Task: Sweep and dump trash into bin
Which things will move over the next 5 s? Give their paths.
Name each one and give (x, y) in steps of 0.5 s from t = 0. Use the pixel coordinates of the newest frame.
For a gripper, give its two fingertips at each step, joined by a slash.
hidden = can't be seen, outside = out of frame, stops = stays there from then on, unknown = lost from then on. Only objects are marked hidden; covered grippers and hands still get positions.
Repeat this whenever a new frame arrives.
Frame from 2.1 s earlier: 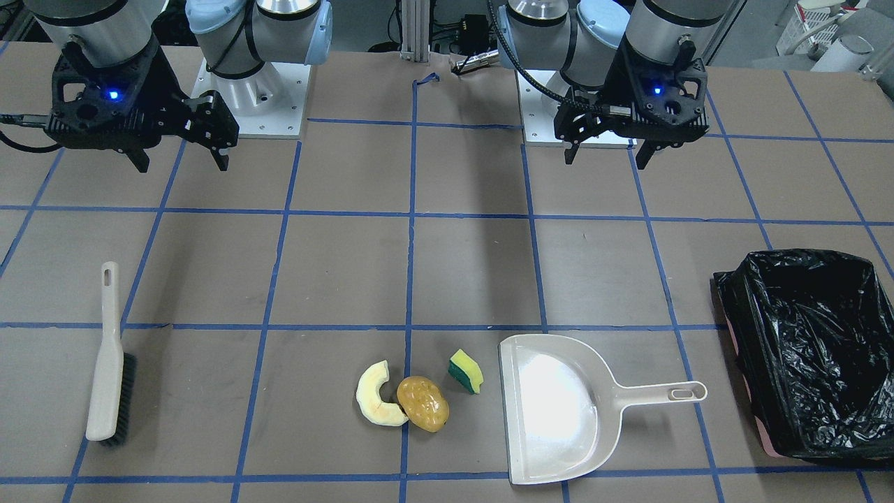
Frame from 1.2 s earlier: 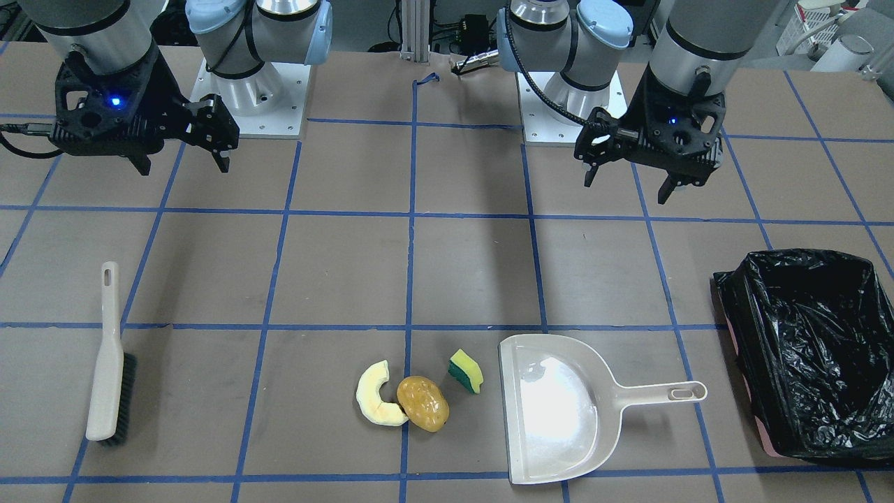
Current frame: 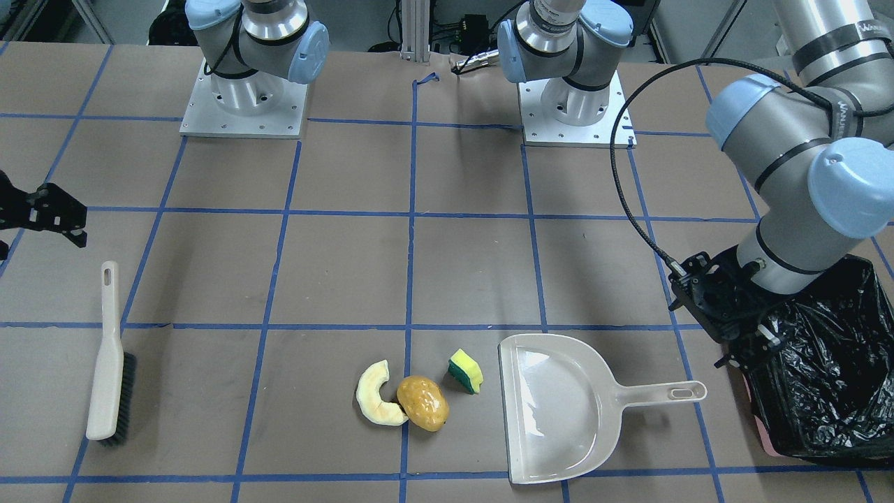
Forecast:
robot's left gripper: (715, 359)/(672, 308) (701, 412)/(674, 355) (685, 423)/(663, 365) (681, 420)/(662, 363) (686, 416)/(668, 360) (679, 409)/(663, 355) (664, 401)/(654, 365) (661, 402)/(652, 367) (659, 398)/(654, 372) stops
robot's right gripper: (86, 242)/(14, 253) (93, 280)/(28, 290) (117, 290)/(60, 301) (128, 303)/(75, 313) (134, 306)/(88, 315) (133, 306)/(98, 313) (132, 306)/(104, 312) (130, 305)/(101, 311) (125, 303)/(100, 308) stops

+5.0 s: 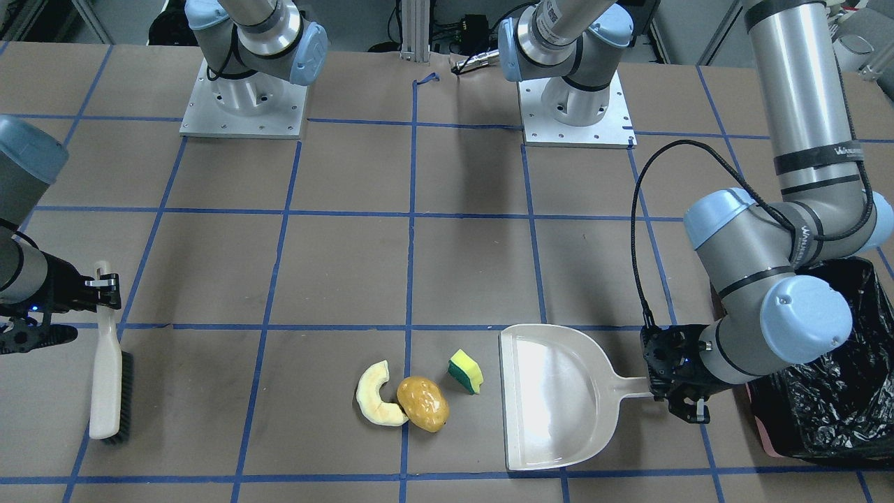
white hand brush: (109, 365) (123, 368) (141, 372) (209, 370) (274, 368) (320, 359) (344, 355) (375, 351) (406, 346) (437, 345) (467, 348)
pale yellow curved slice: (376, 395) (376, 395) (376, 395) (376, 395) (376, 395) (376, 395) (376, 395) (400, 397) (426, 399) (452, 402) (477, 407)
orange-brown potato: (422, 404) (422, 404) (422, 404) (422, 404) (422, 404) (422, 404) (422, 404) (440, 408) (460, 412) (481, 418) (503, 424)
yellow-green sponge: (465, 370) (465, 370) (465, 370) (465, 370) (465, 370) (465, 370) (465, 370) (471, 372) (477, 373) (492, 379) (520, 390)
robot's right gripper: (119, 303)/(103, 306) (117, 302)/(101, 304) (159, 309)/(143, 310) (231, 311)/(215, 312) (296, 304)/(281, 304) (338, 300)/(323, 299) (363, 297)/(349, 296) (387, 294)/(374, 292) (424, 286)/(411, 284) (462, 288)/(449, 285) (489, 290)/(476, 287)

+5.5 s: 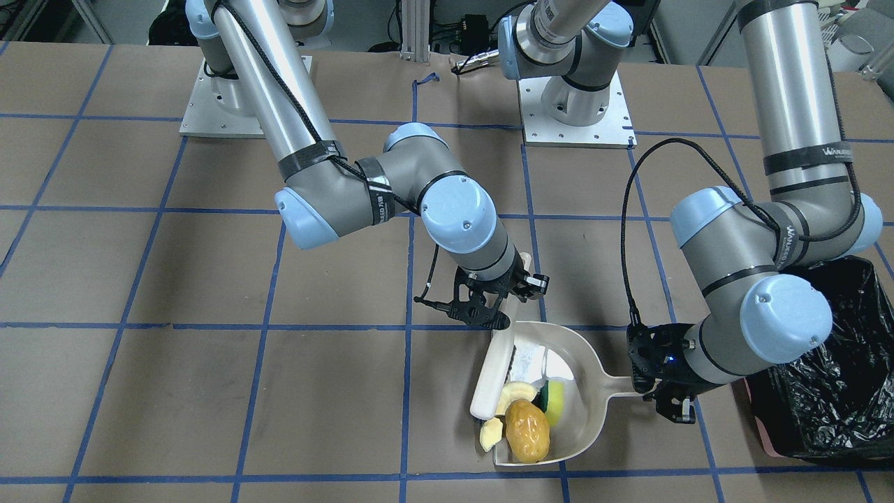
white hand brush: (499, 351) (521, 339) (517, 332) (462, 333) (408, 335) (290, 347) (175, 360) (127, 366) (93, 371) (103, 374) (103, 374)
white dustpan: (567, 393) (567, 393) (567, 393) (566, 393) (564, 394) (576, 395) (597, 395) (656, 384) (720, 368) (802, 338) (836, 307)
pale yellow curved slice: (504, 412) (526, 405) (539, 399) (535, 399) (530, 398) (542, 399) (564, 397) (623, 386) (687, 370) (763, 341) (806, 311)
orange-brown potato: (527, 430) (546, 425) (557, 422) (554, 423) (550, 425) (564, 426) (591, 425) (657, 412) (727, 394) (810, 362) (850, 329)
yellow-green sponge: (550, 401) (572, 399) (586, 399) (582, 401) (579, 403) (592, 403) (616, 399) (678, 381) (744, 359) (822, 325) (861, 292)
robot's left gripper: (648, 396)/(645, 376) (647, 397)/(645, 376) (647, 397)/(644, 376) (646, 397)/(643, 376) (646, 397)/(643, 377) (652, 397)/(648, 376) (680, 388)/(674, 367) (731, 367)/(722, 347) (816, 336)/(803, 315) outside/(877, 272) outside
robot's right gripper: (522, 295)/(509, 292) (545, 284)/(531, 281) (558, 274)/(544, 271) (542, 264)/(528, 260) (455, 276)/(440, 271) (329, 284)/(313, 281) (198, 293)/(181, 290) (139, 301)/(122, 300) (118, 307)/(102, 307) (128, 313)/(112, 313) (126, 313)/(111, 313)

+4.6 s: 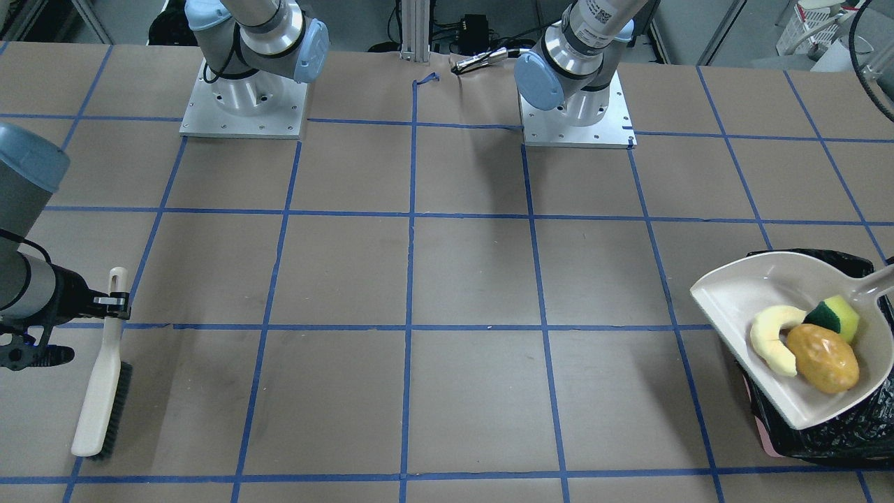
white dustpan: (813, 334) (840, 303) (859, 279) (864, 270) (866, 263) (865, 258) (863, 251) (861, 249) (813, 274) (749, 310) (650, 370)
pale yellow curved slice: (774, 337) (811, 306) (836, 283) (839, 275) (836, 271) (817, 278) (781, 292) stops
orange-brown potato: (821, 358) (855, 324) (878, 300) (879, 294) (874, 297) (847, 317) (792, 349) (783, 346) hidden hidden hidden
yellow-green sponge: (833, 320) (865, 287) (888, 264) (889, 260) (888, 261) (884, 267) hidden hidden hidden hidden hidden
robot's left gripper: outside/(887, 266) outside outside outside outside outside outside outside outside (863, 296)/(852, 273) (730, 379)/(724, 356)
robot's right gripper: (128, 313)/(112, 313) (126, 313)/(110, 313) (126, 313)/(111, 313) (126, 313)/(111, 313) (128, 314)/(113, 314) (134, 314)/(100, 314) (125, 308)/(66, 307) (97, 270)/(31, 265) (113, 233)/(42, 228) (193, 230)/(123, 228) (227, 220)/(159, 224)

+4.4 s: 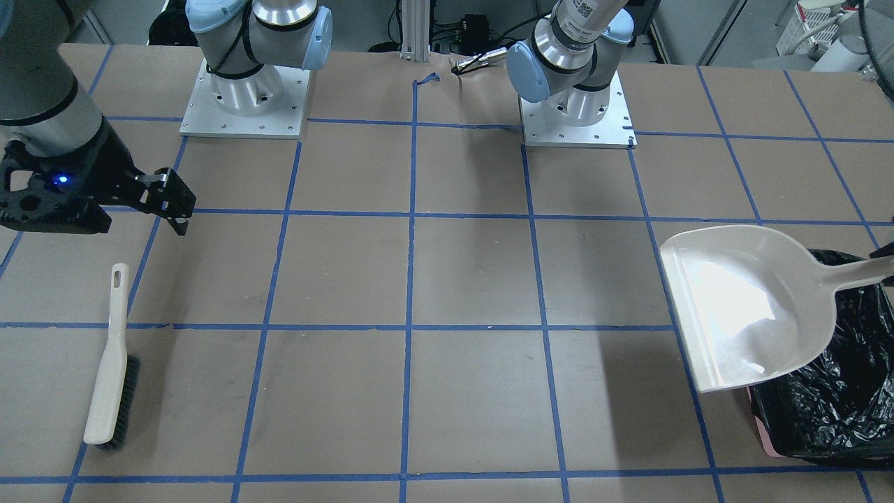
white dustpan: (763, 302) (663, 361) (595, 402) (585, 405) (579, 407) stops
robot's left gripper: (884, 283)/(872, 260) (742, 371)/(736, 349) (674, 403)/(670, 381) (664, 407)/(660, 385) (663, 408)/(659, 385) (670, 414)/(662, 379) (680, 393)/(665, 354) (695, 312)/(660, 270) (726, 238)/(651, 199) (658, 179)/(588, 167) (636, 159)/(572, 154)
robot's right gripper: (184, 231)/(114, 228) (226, 222)/(157, 225) (229, 214)/(161, 218) (237, 205)/(168, 210) stops

